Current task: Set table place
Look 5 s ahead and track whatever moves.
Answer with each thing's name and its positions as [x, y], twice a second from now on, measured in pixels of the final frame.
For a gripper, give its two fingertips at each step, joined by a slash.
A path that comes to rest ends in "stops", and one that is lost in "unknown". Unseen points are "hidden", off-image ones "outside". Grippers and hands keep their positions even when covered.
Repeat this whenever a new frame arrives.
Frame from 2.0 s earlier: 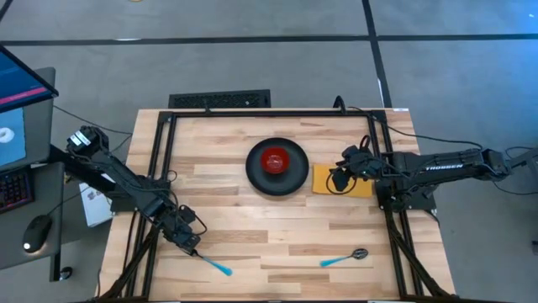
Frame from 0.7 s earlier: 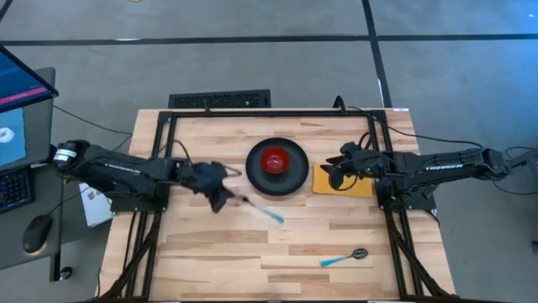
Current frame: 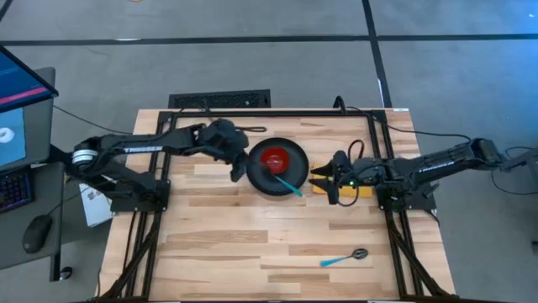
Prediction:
fork with blue handle: [280, 179] [292, 182] [290, 177] [289, 178] [290, 178] [292, 176] [296, 167] [300, 159] [306, 152] [313, 156] [307, 164]
robot's left gripper: [255, 163]/[255, 163] [271, 162]/[271, 162] [271, 160]/[271, 160] [271, 160]/[271, 160] [272, 160]/[272, 160] [273, 160]/[273, 160] [273, 158]/[272, 164] [256, 145]/[255, 155] [238, 155]/[237, 164] [231, 159]/[230, 168] [230, 161]/[229, 170]
robot's right gripper: [309, 180]/[311, 171] [302, 189]/[305, 179] [303, 196]/[305, 186] [303, 196]/[305, 188] [304, 197]/[305, 192] [306, 193]/[306, 192] [303, 190]/[304, 189] [303, 176]/[304, 175] [313, 168]/[314, 168] [314, 173]/[315, 174] [306, 177]/[307, 178]

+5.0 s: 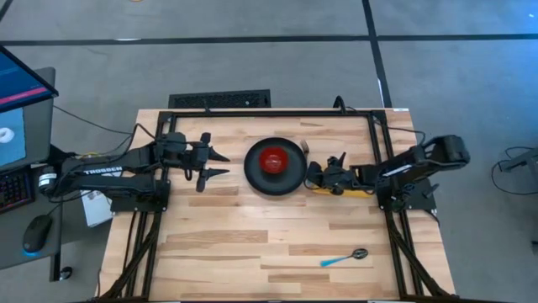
robot's right gripper: [306, 177]/[307, 178] [305, 184]/[305, 185] [306, 187]/[307, 188] [311, 186]/[311, 186] [311, 161]/[312, 161] [320, 146]/[320, 145] [320, 154]/[321, 153] [318, 161]/[318, 160] [313, 160]/[313, 160] [309, 160]/[310, 159] [304, 163]/[305, 163]

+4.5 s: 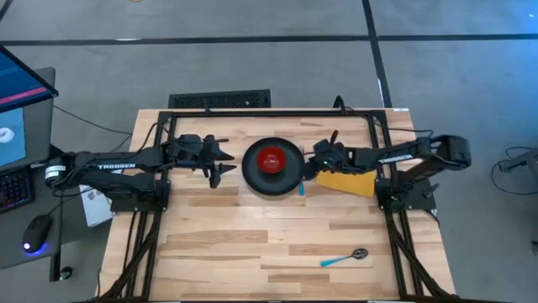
spoon with blue handle: [345, 258] [345, 258] [345, 258] [345, 258] [345, 258] [345, 258] [345, 258] [345, 258] [342, 258] [338, 259] [328, 264]
robot's right gripper: [309, 160]/[310, 159] [304, 163]/[305, 163] [299, 166]/[300, 165] [303, 165]/[303, 164] [320, 195]/[320, 194] [338, 215]/[342, 214] [357, 237]/[366, 234] [361, 250]/[370, 248] [359, 253]/[367, 251] [357, 257]/[361, 256] [350, 264]/[350, 264]

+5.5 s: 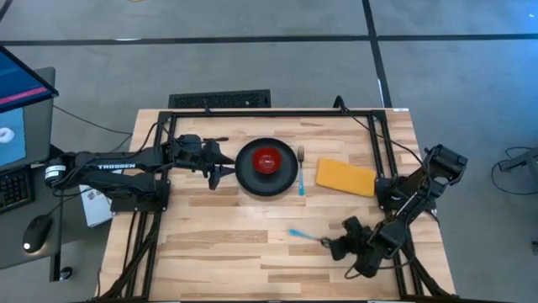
spoon with blue handle: [314, 238] [295, 213] [278, 190] [264, 174] [260, 171] [257, 169] [256, 168] [256, 170] [254, 167] [254, 152] [257, 154]
robot's left gripper: [236, 163]/[237, 170] [236, 164]/[237, 171] [237, 174]/[237, 180] [239, 168]/[239, 174] [239, 168]/[239, 175] [239, 169]/[239, 170] [239, 167]/[239, 167] [240, 167]/[240, 167] [237, 165]/[237, 165] [238, 148]/[238, 148] [245, 148]/[245, 148]
robot's right gripper: [333, 243]/[333, 243] [313, 220]/[313, 220] [300, 187]/[300, 187] [284, 172]/[284, 172] [280, 169]/[280, 169] [280, 169]/[280, 169] [280, 170]/[280, 170] [279, 173]/[281, 170] [291, 182]/[297, 172] [305, 176]/[313, 166] [307, 177]/[314, 167]

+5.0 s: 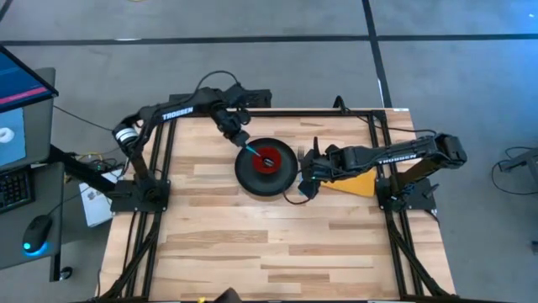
robot's left gripper: [245, 148]/[245, 148] [243, 148]/[243, 148] [240, 144]/[242, 145] [235, 138]/[240, 143] [224, 116]/[226, 125] [201, 137]/[203, 147] [204, 145]/[207, 153] stops
robot's right gripper: [307, 177]/[314, 167] [307, 177]/[314, 167] [307, 177]/[314, 167] [307, 177]/[314, 166] [313, 160]/[319, 147] [324, 159]/[329, 145] [330, 160]/[335, 148] [334, 160]/[339, 148] stops

